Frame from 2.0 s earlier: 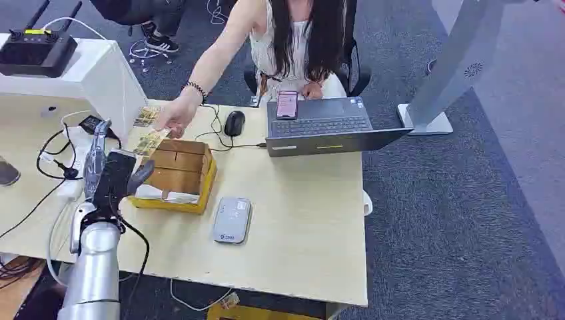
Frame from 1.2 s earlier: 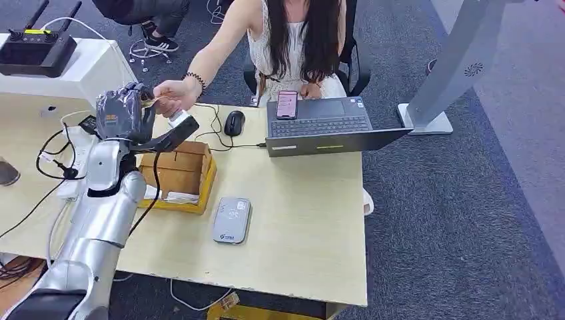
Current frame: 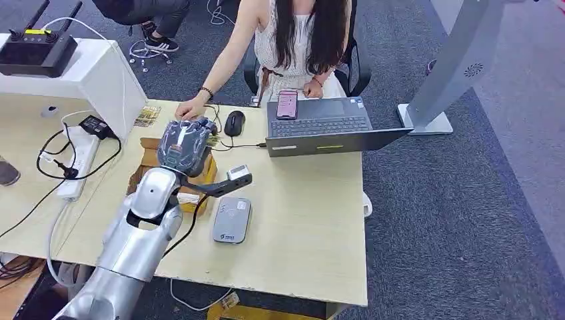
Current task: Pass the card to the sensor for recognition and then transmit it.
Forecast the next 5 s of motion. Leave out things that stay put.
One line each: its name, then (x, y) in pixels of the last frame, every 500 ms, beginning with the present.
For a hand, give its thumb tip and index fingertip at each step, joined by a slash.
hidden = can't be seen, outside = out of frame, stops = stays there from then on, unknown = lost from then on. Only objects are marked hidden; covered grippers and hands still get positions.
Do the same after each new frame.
yellow picture card: (206, 139) (227, 170) hidden hidden hidden (171, 71) (184, 74) (186, 118) (173, 118) stops
robot hand: (207, 146)/(212, 128) (227, 175)/(233, 159) (224, 202)/(230, 187) (225, 212)/(230, 199) (204, 165)/(206, 147) (169, 79)/(168, 54) (172, 79)/(169, 36) (191, 127)/(191, 71) (200, 211)/(203, 162) (182, 215)/(184, 168) (176, 213)/(179, 167)
human hand on the left: (184, 118)/(177, 117) (183, 121)/(177, 118) (183, 121)/(177, 118) (183, 121)/(177, 118) (181, 102)/(177, 106) (178, 69)/(177, 84) (174, 73)/(178, 80) (183, 107)/(183, 110) (210, 109)/(205, 109) (279, 98)/(288, 98) (276, 94)/(286, 97)

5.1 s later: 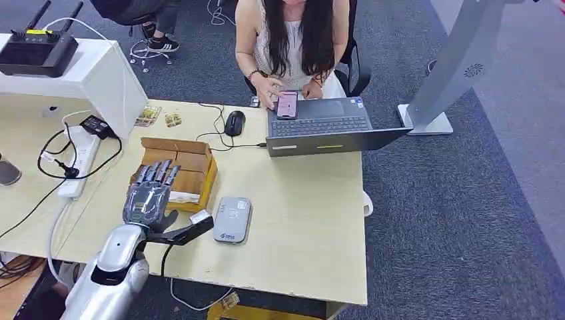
yellow picture card: hidden hidden hidden hidden hidden hidden hidden hidden (147, 194) (148, 167) (148, 126)
robot hand: (175, 213)/(177, 167) (171, 202)/(175, 183) (163, 197)/(166, 184) (160, 201)/(160, 175) (157, 213)/(155, 165) (142, 210)/(139, 163) (141, 206)/(139, 160) (144, 207)/(142, 163) (142, 202)/(143, 180) (142, 171)/(143, 159) (143, 130)/(142, 117)
human hand on the left: (275, 93)/(285, 96) (274, 92)/(282, 97) (270, 92)/(276, 97) (269, 91)/(273, 98) (271, 89)/(275, 98) (270, 91)/(274, 99) (269, 92)/(274, 100) (269, 93)/(274, 101) (270, 90)/(274, 99) (266, 88)/(268, 97) (261, 86)/(259, 95)

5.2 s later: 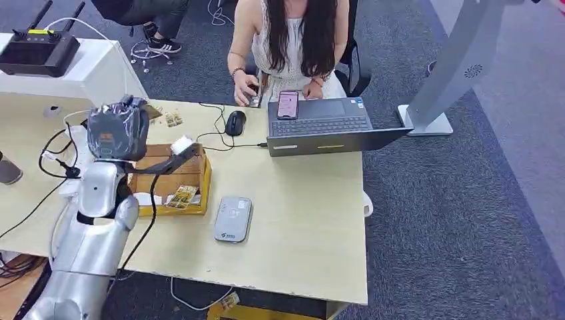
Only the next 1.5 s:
yellow picture card: (148, 112) (169, 116) (190, 120) (202, 123)
robot hand: (144, 116)/(142, 103) (157, 130)/(142, 98) (171, 145)/(143, 93) (179, 154)/(143, 89)
human hand on the left: (259, 85)/(256, 95) (236, 92)/(229, 97) (213, 100)/(202, 99) (200, 104)/(186, 100)

